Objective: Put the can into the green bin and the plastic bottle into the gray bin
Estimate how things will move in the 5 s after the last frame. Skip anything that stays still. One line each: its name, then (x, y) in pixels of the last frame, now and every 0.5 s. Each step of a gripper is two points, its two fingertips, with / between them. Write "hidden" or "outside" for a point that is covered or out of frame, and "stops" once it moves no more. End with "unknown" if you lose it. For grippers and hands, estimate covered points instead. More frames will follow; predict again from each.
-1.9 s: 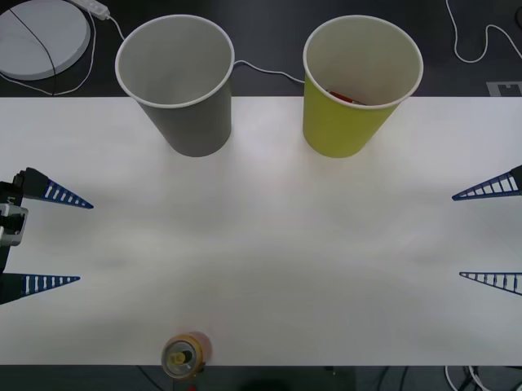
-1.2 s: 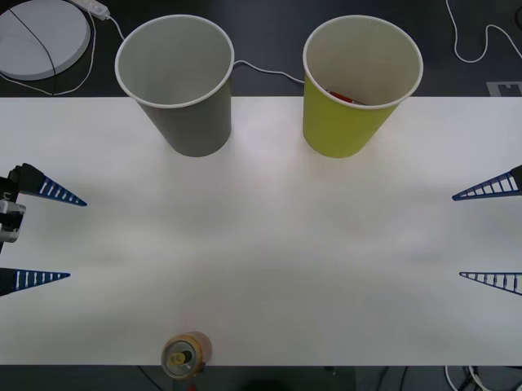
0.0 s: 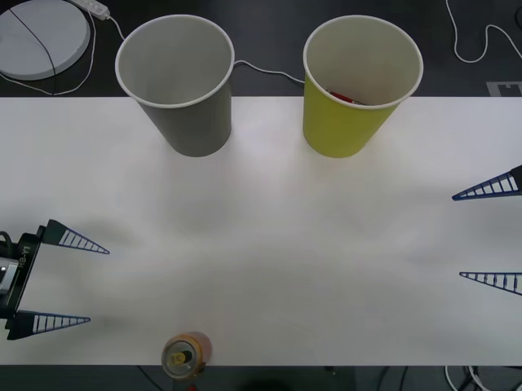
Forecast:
red and gold soda can: (186, 354) (186, 354) (186, 354) (186, 354) (186, 354) (187, 353) (187, 351) (188, 349) (182, 335) (153, 300) (126, 267)
robot's left gripper: (89, 319)/(108, 257) (105, 346)/(123, 284) (122, 365)/(140, 301) (140, 381)/(159, 316) (169, 378)/(182, 314) (193, 383)/(204, 318) (201, 384)/(211, 320) (206, 361)/(209, 341) (200, 345)/(202, 330) (168, 310)/(170, 296) (137, 279)/(140, 266)

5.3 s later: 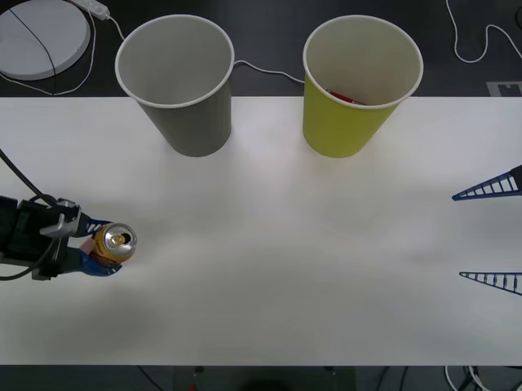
red and gold soda can: (108, 246) (94, 224) (69, 195) (81, 174) (129, 133) (189, 85) (260, 58) (331, 30) (383, 11) hidden hidden
robot's left gripper: (123, 259)/(125, 246) (109, 234)/(111, 221) (89, 206)/(88, 192) (104, 187)/(104, 172) (155, 149)/(153, 134) (215, 97)/(211, 84) (301, 48)/(294, 37) (362, 18)/(353, 7) (405, 21)/(394, 12) (403, 24)/(392, 15) (411, 38)/(372, 1)

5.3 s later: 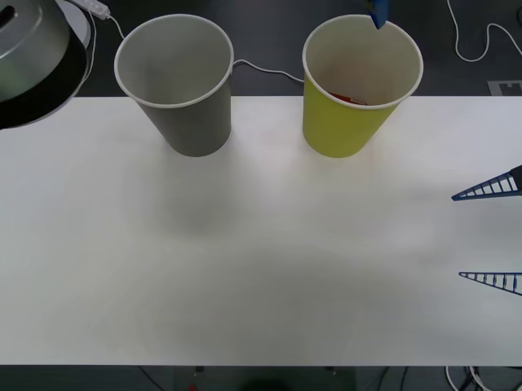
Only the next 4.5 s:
robot's left gripper: (383, 24)/outside (293, 22)/outside (214, 44)/(194, 2) (157, 92)/(150, 40) (123, 151)/(121, 91) (103, 186)/(107, 124) (95, 221)/(103, 156) (94, 242)/(106, 177) (95, 253)/(108, 189) (97, 263)/(110, 199)

